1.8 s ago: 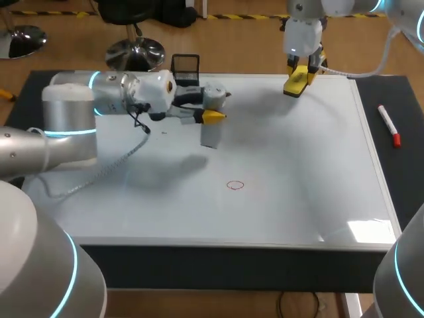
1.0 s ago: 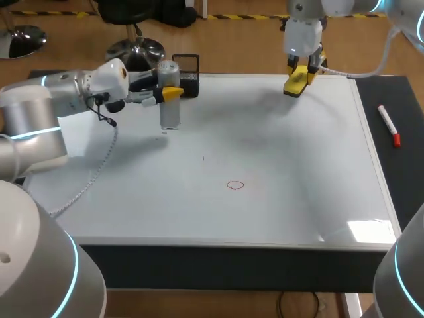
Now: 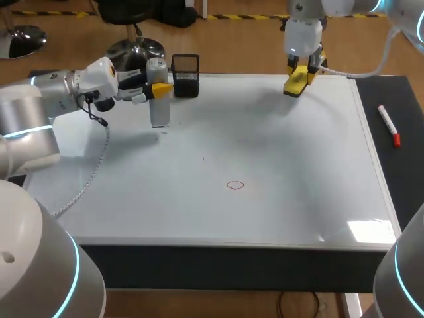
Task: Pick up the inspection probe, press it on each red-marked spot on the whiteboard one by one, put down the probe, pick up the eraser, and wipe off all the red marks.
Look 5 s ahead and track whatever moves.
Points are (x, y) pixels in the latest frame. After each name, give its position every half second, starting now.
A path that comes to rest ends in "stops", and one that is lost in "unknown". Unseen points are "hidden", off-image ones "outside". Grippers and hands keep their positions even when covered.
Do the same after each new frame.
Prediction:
yellow whiteboard eraser: (297, 81) (283, 89) (256, 110) (237, 135) (226, 155) (227, 153) (225, 163) (222, 173) (230, 179) (238, 186) (243, 188)
robot's right gripper: (302, 78) (286, 87) (259, 107) (239, 132) (228, 152) (230, 148) (230, 150) (225, 166) (225, 180) (235, 183) (248, 186)

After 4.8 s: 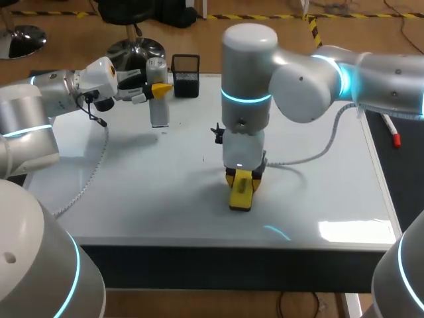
yellow whiteboard eraser: (242, 189) (244, 186) (245, 179) (246, 167) (235, 183) (236, 189) (244, 191) (251, 187) (254, 178) (256, 168) (259, 158)
robot's right gripper: (244, 186) (249, 187) (246, 173) (252, 158) (234, 180) (236, 186) (246, 187) (253, 185) (258, 157) (258, 152) (258, 152)

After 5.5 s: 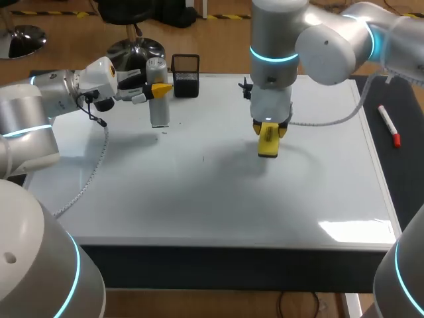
yellow whiteboard eraser: (269, 138) (279, 109) (261, 80) (254, 78) (254, 79) (252, 79) (245, 79) (240, 81) (237, 83) stops
robot's right gripper: (271, 134) (280, 104) (262, 77) (254, 74) (256, 76) (254, 75) (244, 73) (241, 76) (237, 80) stops

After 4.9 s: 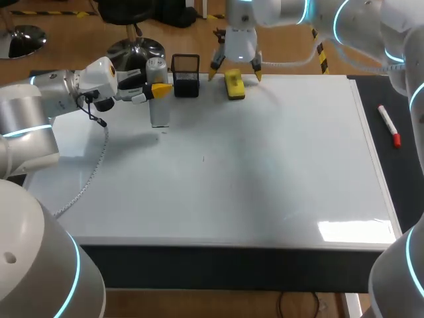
gray cylindrical inspection probe: (158, 92) (158, 92) (158, 92) (158, 92) (158, 92) (158, 90) (159, 81) (159, 72) (162, 61) (172, 42) (178, 30)
robot's left gripper: (165, 76) (165, 76) (165, 76) (165, 76) (165, 76) (165, 76) (165, 76) (165, 74) (168, 43) (181, 19) (185, 15)
robot's right gripper: (236, 80) (240, 73) (247, 65) (254, 61) (261, 54) (276, 52) stops

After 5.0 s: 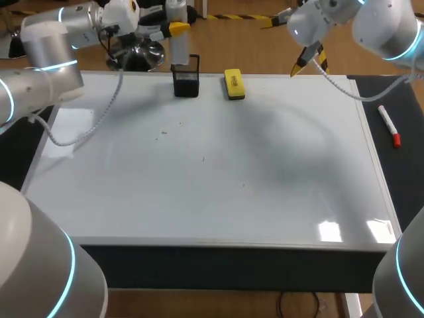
gray cylindrical inspection probe: (178, 30) (178, 37) (182, 36) (184, 40) (184, 46) (184, 51) (184, 54) (185, 57) stops
robot's left gripper: (185, 15) (184, 22) (188, 21) (190, 24) (190, 30) (190, 35) (190, 40) (190, 41) (191, 45) (191, 47) (192, 40)

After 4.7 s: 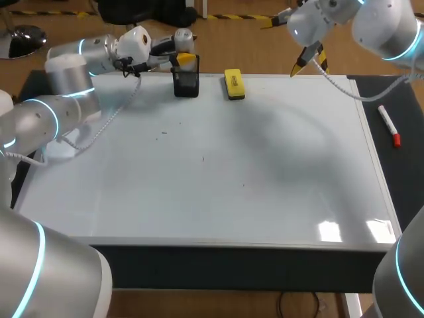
robot's left gripper: (191, 45) (191, 39) (191, 39) (191, 38) (192, 44) (193, 48) (193, 45) (194, 44) (186, 31) (169, 27) (154, 37)

